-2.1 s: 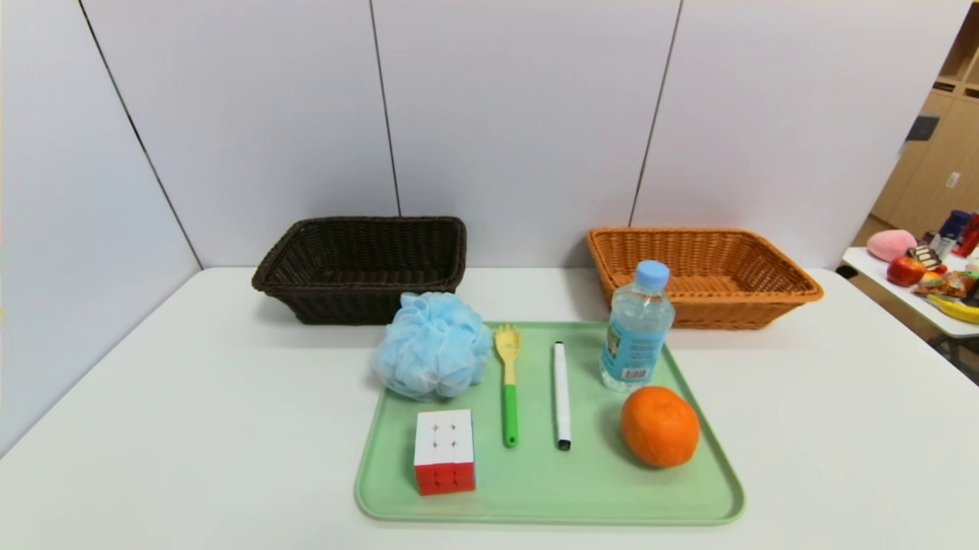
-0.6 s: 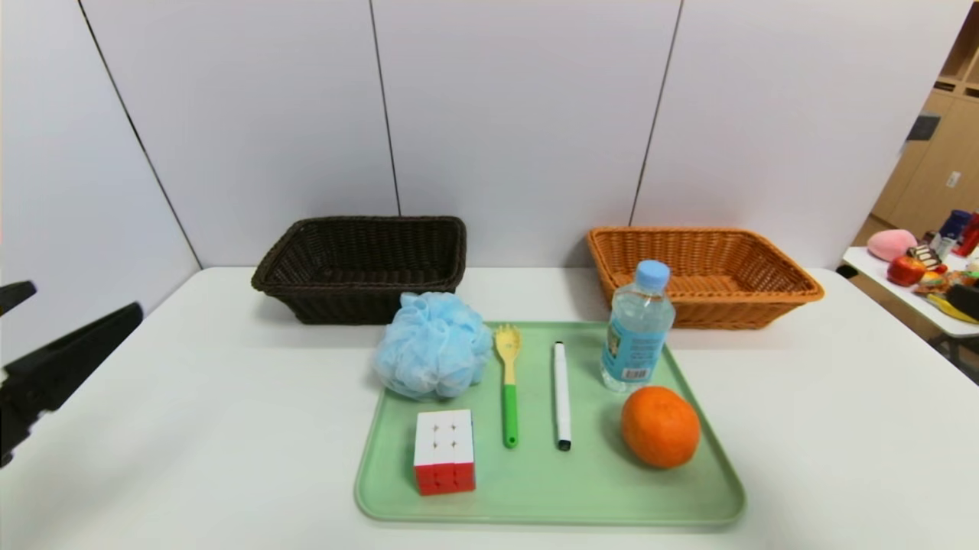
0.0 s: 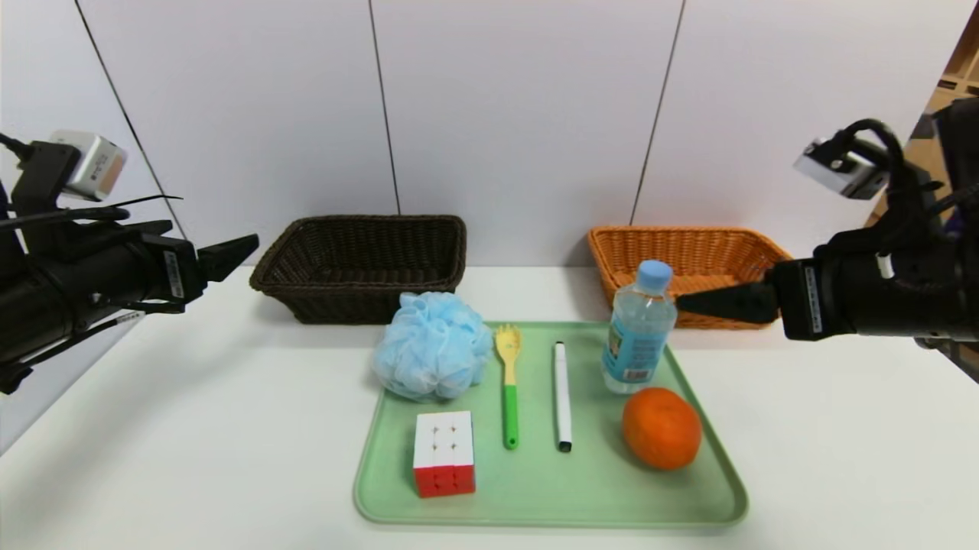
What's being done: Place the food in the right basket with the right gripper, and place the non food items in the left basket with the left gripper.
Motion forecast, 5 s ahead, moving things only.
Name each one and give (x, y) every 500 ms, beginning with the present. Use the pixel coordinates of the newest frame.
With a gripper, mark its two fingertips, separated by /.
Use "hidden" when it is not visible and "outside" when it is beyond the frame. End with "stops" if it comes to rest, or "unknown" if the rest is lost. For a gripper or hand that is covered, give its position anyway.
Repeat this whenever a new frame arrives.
orange: (661, 428) (661, 428) (661, 428) (661, 428) (661, 428) (673, 379) (743, 223) (774, 174) (737, 242) (730, 263) (726, 268)
robot's left gripper: (164, 231)/(246, 242) (177, 240)/(256, 250) (178, 244)/(257, 255) (180, 252)/(258, 263) (178, 247)/(257, 259) (178, 250)/(256, 260) (178, 256)/(256, 267) (180, 262)/(257, 272) (179, 264)/(257, 274) (185, 265)/(261, 276) (187, 268)/(263, 278)
robot's right gripper: (693, 286)/(761, 275) (659, 378)/(727, 356) (644, 414)/(710, 388) (627, 435)/(690, 405) (625, 427)/(665, 408) (627, 409)/(666, 387) (722, 179)/(770, 169) (761, 154)/(809, 151) (716, 229)/(756, 229) (717, 254)/(757, 254) (707, 259)/(761, 259)

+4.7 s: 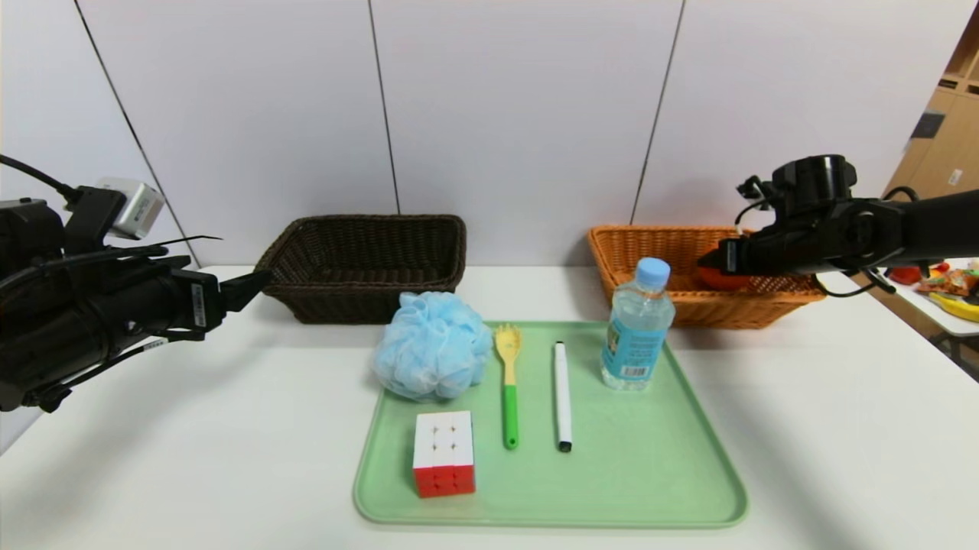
water bottle with blue cap: (638, 328) (638, 328) (638, 328) (638, 328) (638, 328) (638, 328) (637, 329) (636, 323) (647, 275) (707, 187) (693, 212)
robot's left gripper: (187, 267)/(262, 277) (186, 269)/(262, 278) (181, 272)/(258, 281) (181, 284)/(258, 293) (175, 285)/(254, 293) (172, 285)/(251, 294) (169, 287)/(249, 296) (169, 290)/(249, 300) (168, 294)/(249, 302) stops
robot's right gripper: (710, 259)/(758, 259) (703, 243)/(760, 242) (673, 192)/(740, 186) (692, 273)/(765, 256) (682, 326)/(750, 307) (622, 334)/(683, 313) (606, 322)/(659, 308) (615, 327)/(644, 319) (632, 261)/(663, 254) (709, 144)/(743, 143) (688, 190)/(718, 189)

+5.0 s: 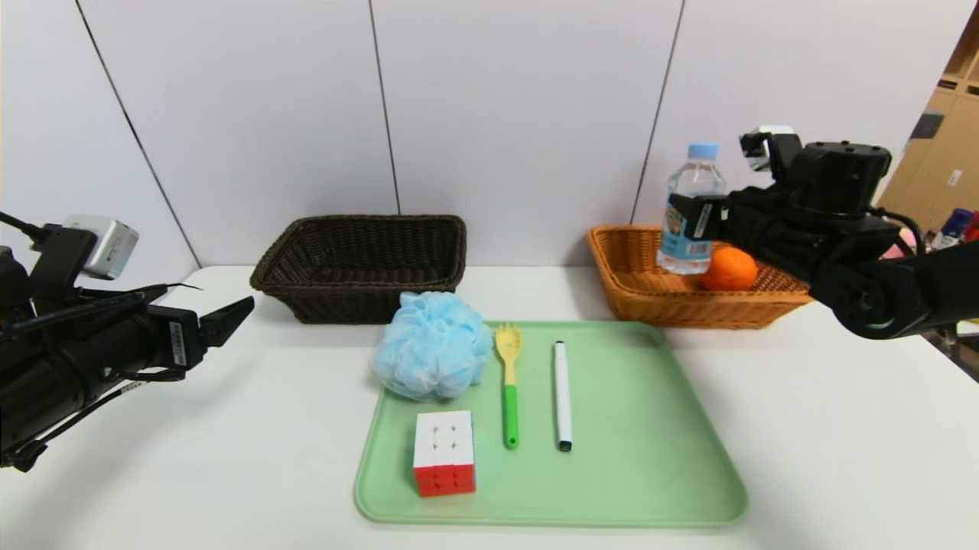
water bottle with blue cap: (693, 212) (674, 237) (662, 241) stops
robot's right gripper: (688, 190)/(718, 189) (668, 220)/(696, 219) (659, 220)/(706, 218) (681, 182)/(745, 175) (630, 201)/(704, 190) (573, 302)/(646, 292) (555, 344)/(624, 330) (545, 369)/(611, 353) (538, 378)/(602, 361) (540, 386)/(604, 368) (560, 387)/(596, 376)

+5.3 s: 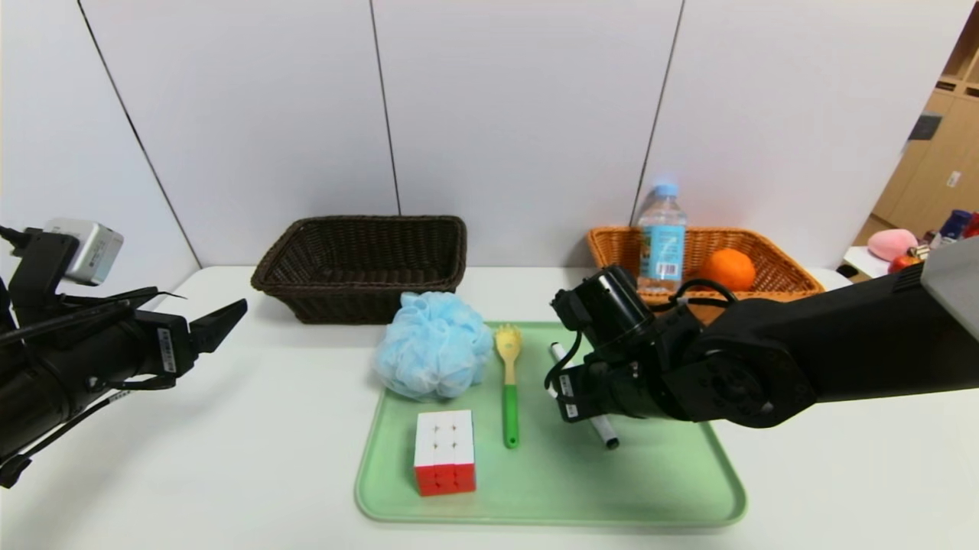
white marker pen: (584, 396) (571, 338) (503, 190) (440, 165) (418, 215) (415, 285) (407, 284) stops
robot's left gripper: (152, 300)/(237, 309) (150, 300)/(235, 309) (147, 298)/(233, 308) (148, 299)/(233, 309) (148, 297)/(233, 307) (147, 298)/(233, 307) (142, 282)/(229, 290) (147, 268)/(233, 276) (220, 267)/(302, 279) (348, 319)/(424, 347) (375, 362)/(449, 405)
robot's right gripper: (576, 381)/(582, 379) (566, 327)/(572, 325) (496, 173)/(503, 171) (425, 169)/(432, 167) (422, 189)/(428, 186) (409, 220)/(444, 204) (432, 162)/(489, 145) (595, 103)/(672, 78) (808, 253)/(922, 227) (947, 376)/outside (962, 395)/outside

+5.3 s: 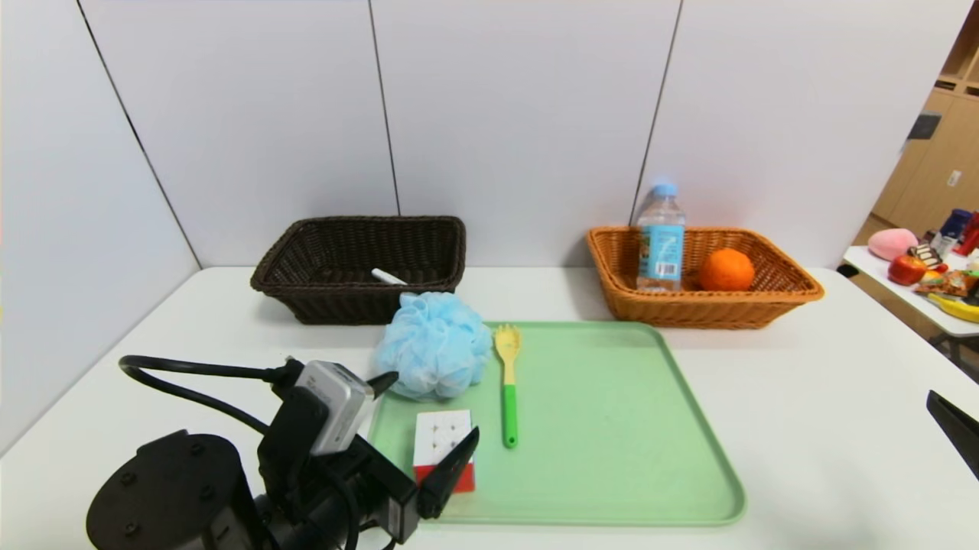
Rubik's cube: (445, 452) (445, 452) (445, 452) (447, 452) (448, 441) (436, 404) (426, 421) (422, 455) stops
robot's left gripper: (397, 386)/(471, 441) (408, 403)/(482, 462) (420, 418)/(491, 478) (427, 415)/(497, 473) (440, 430)/(479, 464) (440, 413)/(480, 445) (407, 282)/(417, 287) (366, 228)/(367, 229) (332, 244)/(378, 266) (323, 355)/(385, 411) (348, 406)/(415, 475)
robot's right gripper: (958, 402)/outside (957, 405)/outside (959, 404)/outside (963, 403)/outside (967, 401)/outside (968, 403)/outside (964, 411)/outside (965, 414)/outside (964, 418)/outside (959, 430)/outside (960, 435)/outside

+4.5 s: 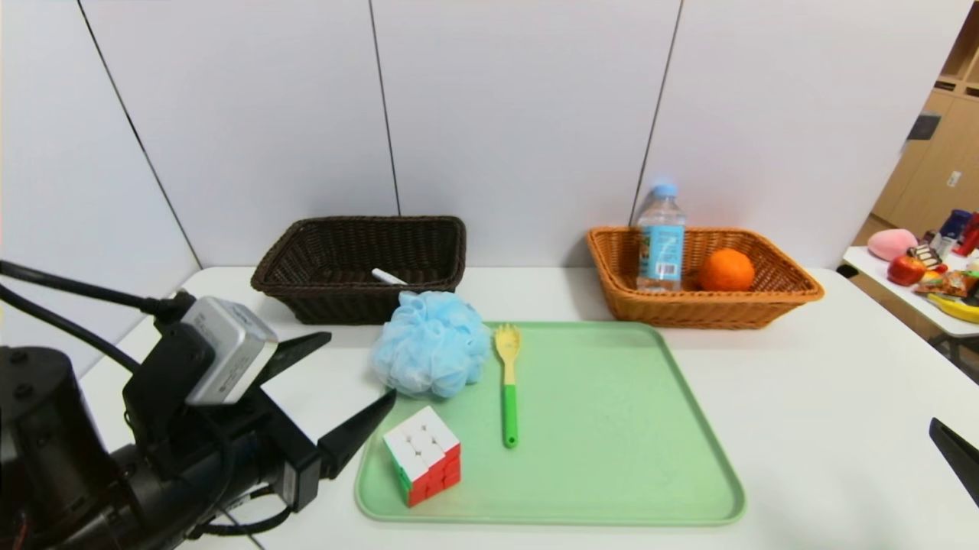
Rubik's cube: (422, 455) (422, 455) (422, 455) (422, 455) (422, 455) (422, 455) (423, 455) (421, 453) (414, 449) (410, 403) (408, 328)
robot's left gripper: (325, 347)/(386, 401) (344, 402)/(410, 470) (361, 433)/(429, 510) (384, 423)/(453, 494) (397, 416)/(464, 476) (391, 429)/(455, 482) (396, 429)/(459, 481) (396, 424)/(460, 476) (406, 412)/(445, 440) (403, 415)/(442, 444) (413, 324)/(456, 353)
robot's right gripper: (959, 430)/outside (960, 434)/outside (957, 435)/outside (954, 438)/outside (959, 437)/outside (957, 438)/outside (955, 440)/outside (954, 442)/outside (953, 445)/outside (954, 446)/outside (950, 452)/outside

